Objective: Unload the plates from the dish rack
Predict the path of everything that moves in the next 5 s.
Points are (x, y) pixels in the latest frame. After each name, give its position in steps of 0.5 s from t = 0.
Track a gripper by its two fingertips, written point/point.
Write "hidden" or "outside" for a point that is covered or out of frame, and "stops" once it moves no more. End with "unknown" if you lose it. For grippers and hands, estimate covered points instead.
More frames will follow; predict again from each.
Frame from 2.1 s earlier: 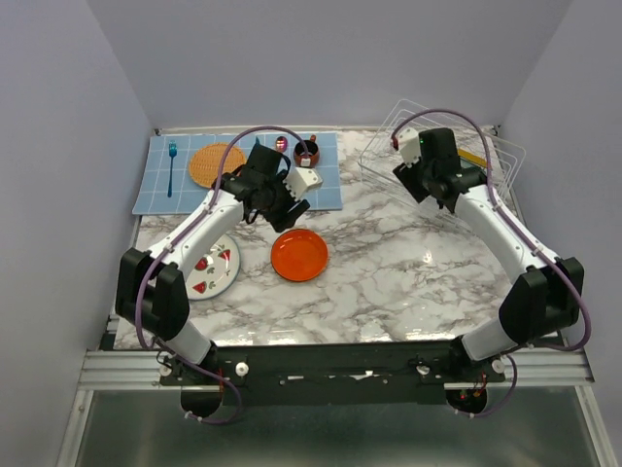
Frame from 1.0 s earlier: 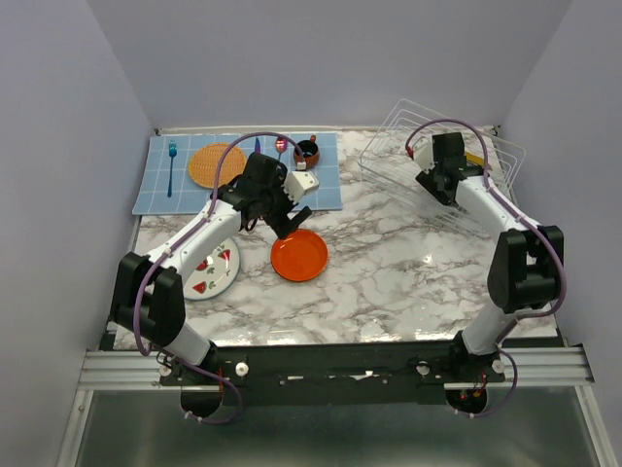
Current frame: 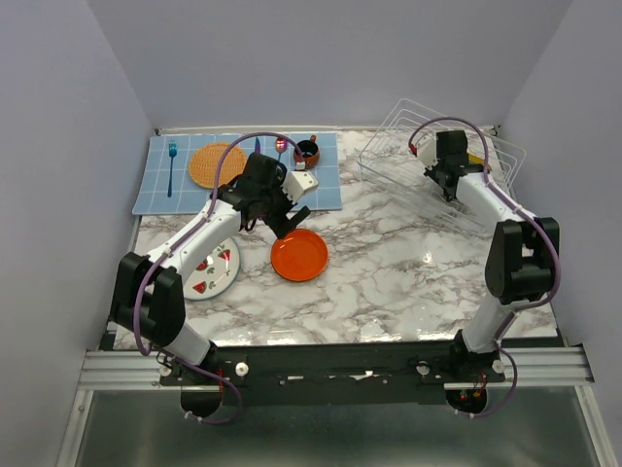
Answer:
black plate: hidden hidden (450, 164) (424, 182) (380, 210) (339, 238) (328, 241) (323, 242) (317, 243) (307, 228) (301, 239)
robot's left gripper: (276, 204)/(294, 228) (277, 201)/(295, 226) (280, 195)/(298, 219) (276, 191)/(295, 215) (287, 197)/(299, 217) (307, 221)/(313, 237) (316, 227)/(318, 235) (314, 232)/(314, 232) (309, 234)/(309, 234) (300, 216)/(300, 216) (295, 228)/(295, 228)
robot's right gripper: (457, 182)/(461, 179) (468, 178)/(471, 176) (473, 163)/(473, 163) (464, 154)/(464, 154) (393, 231)/(393, 231) (361, 219)/(361, 219) (348, 223)/(348, 223) (344, 226)/(344, 226) (347, 234)/(349, 229) (352, 241)/(354, 236) (352, 244)/(354, 240)

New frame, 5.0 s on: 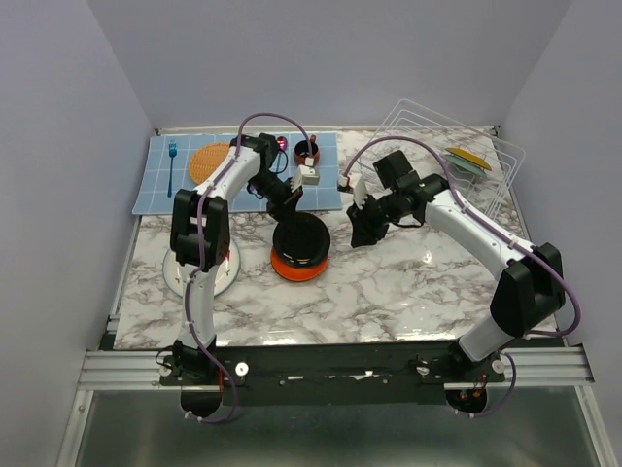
black plate: (301, 239) (300, 244) (299, 245) (296, 247) (295, 248) (298, 253) stops
robot's left gripper: (295, 228)/(295, 228) (294, 233)/(294, 233) (292, 233)/(293, 236) (287, 237)/(289, 242) (282, 235)/(285, 241) (283, 233)/(286, 239) (285, 227)/(287, 233) (275, 206)/(287, 223) (266, 190)/(287, 211) stops
robot's right gripper: (351, 245)/(354, 240) (351, 245)/(353, 240) (351, 245)/(353, 240) (351, 245)/(353, 241) (351, 247)/(354, 242) (352, 248)/(354, 243) (359, 239)/(363, 233) (399, 203)/(415, 187) (457, 168)/(478, 153) (463, 173)/(477, 160) (469, 170)/(479, 161)

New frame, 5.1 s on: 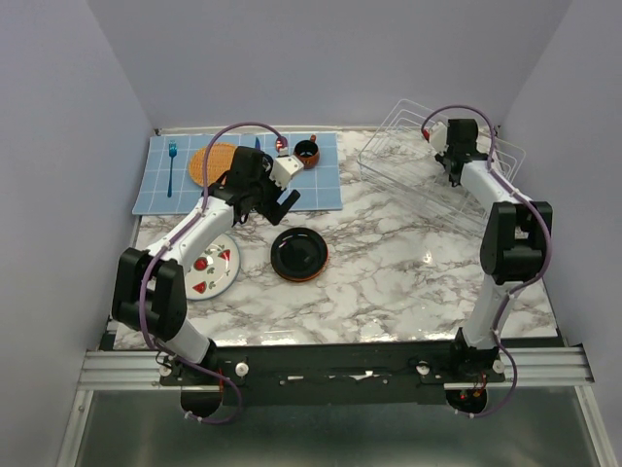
green patterned plate: hidden hidden hidden hidden hidden (468, 145) (429, 155) (357, 214) (326, 238) (317, 238) (316, 237)
robot's left gripper: (265, 190)/(286, 212) (265, 191)/(286, 212) (264, 191)/(286, 212) (264, 191)/(286, 212) (265, 192)/(286, 213) (266, 193)/(286, 214) (269, 192)/(288, 212) (287, 197)/(292, 214) (300, 215)/(305, 232) (305, 219)/(308, 229) (305, 224)/(305, 224)
robot's right gripper: (469, 171)/(479, 162) (468, 172)/(475, 166) (473, 162)/(474, 160) (477, 158)/(477, 158) (487, 151)/(487, 151) (492, 142)/(492, 142) (463, 148)/(463, 148) (370, 214)/(370, 214) (342, 226)/(342, 226) (336, 228)/(336, 228) (336, 229)/(336, 229)

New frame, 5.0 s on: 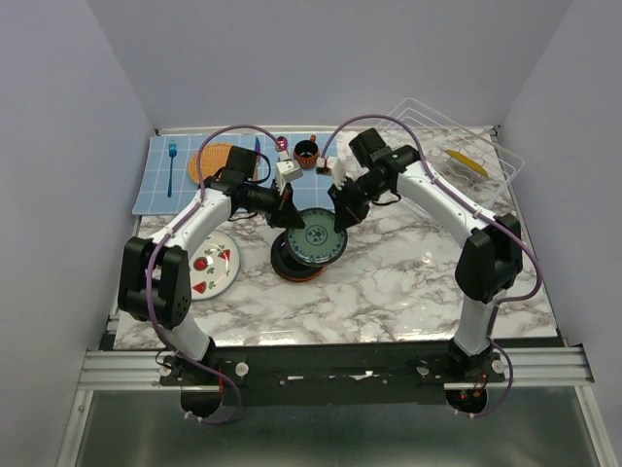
green patterned plate: (316, 237) (312, 234) (306, 238) (302, 240) (300, 243) (297, 246) stops
robot's left gripper: (305, 224)/(305, 224) (303, 221)/(303, 221) (299, 225)/(299, 225) (292, 227)/(292, 227) (289, 232)/(289, 232) (294, 232)/(294, 232) (295, 231)/(295, 231) (294, 230)/(295, 233) (290, 234)/(292, 239) stops
robot's right gripper: (336, 229)/(336, 229) (334, 237)/(339, 226) (343, 243)/(348, 230) (347, 251)/(353, 237) (347, 251)/(353, 238) (348, 253)/(354, 239) stops

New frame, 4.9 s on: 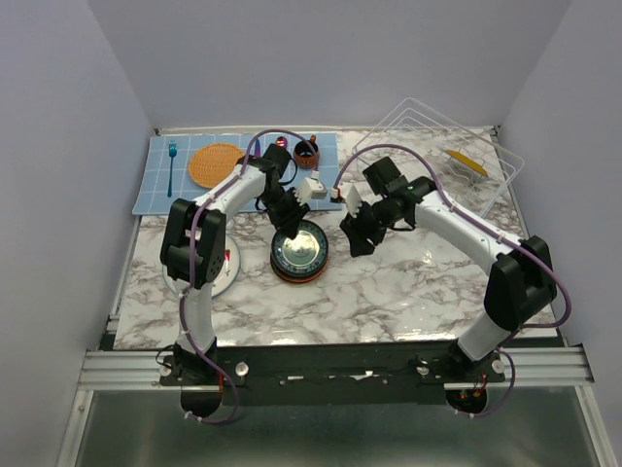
robot's left gripper: (292, 232)/(294, 238) (290, 232)/(294, 242) (289, 232)/(294, 242) (283, 227)/(289, 242) (279, 226)/(285, 242) (277, 224)/(284, 241) (275, 221)/(284, 242) (276, 209)/(286, 232) (276, 191)/(293, 215) (274, 185)/(294, 210) (269, 183)/(290, 207)
robot's right gripper: (351, 255)/(357, 241) (352, 256)/(358, 243) (352, 257)/(358, 243) (352, 257)/(358, 244) (352, 258)/(357, 245) (353, 262)/(359, 249) (353, 262)/(358, 249) (359, 250)/(366, 236) (402, 191)/(416, 177) (463, 162)/(477, 149) (469, 163)/(482, 150)

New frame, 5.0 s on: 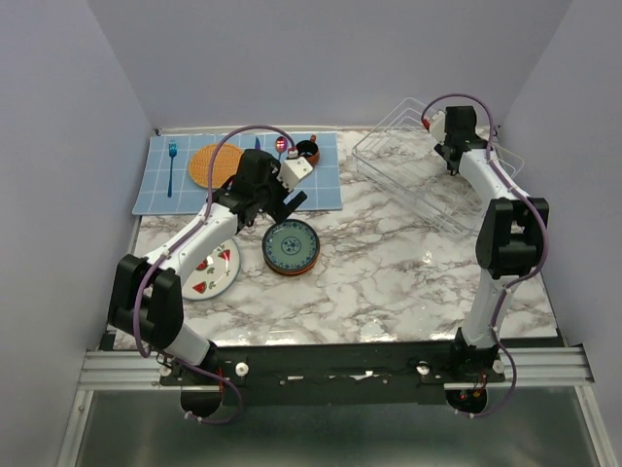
yellow patterned plate: hidden hidden hidden hidden hidden hidden (453, 118) (390, 177) (325, 237) (318, 233) (310, 230)
robot's left gripper: (269, 183)/(290, 207) (270, 184)/(291, 207) (270, 184)/(291, 208) (271, 186)/(291, 210) (270, 188)/(290, 211) (271, 187)/(292, 210) (275, 187)/(295, 209) (268, 183)/(277, 206) (280, 211)/(281, 226) (289, 204)/(295, 217) (299, 212)/(302, 218)
robot's right gripper: (469, 163)/(482, 150) (465, 169)/(477, 157) (464, 168)/(474, 158) (471, 163)/(474, 160) (478, 157)/(479, 155) (488, 147)/(490, 146) (487, 112)/(488, 111) (381, 203)/(381, 202) (335, 227)/(336, 227) (328, 222)/(329, 222) (323, 220)/(323, 220)

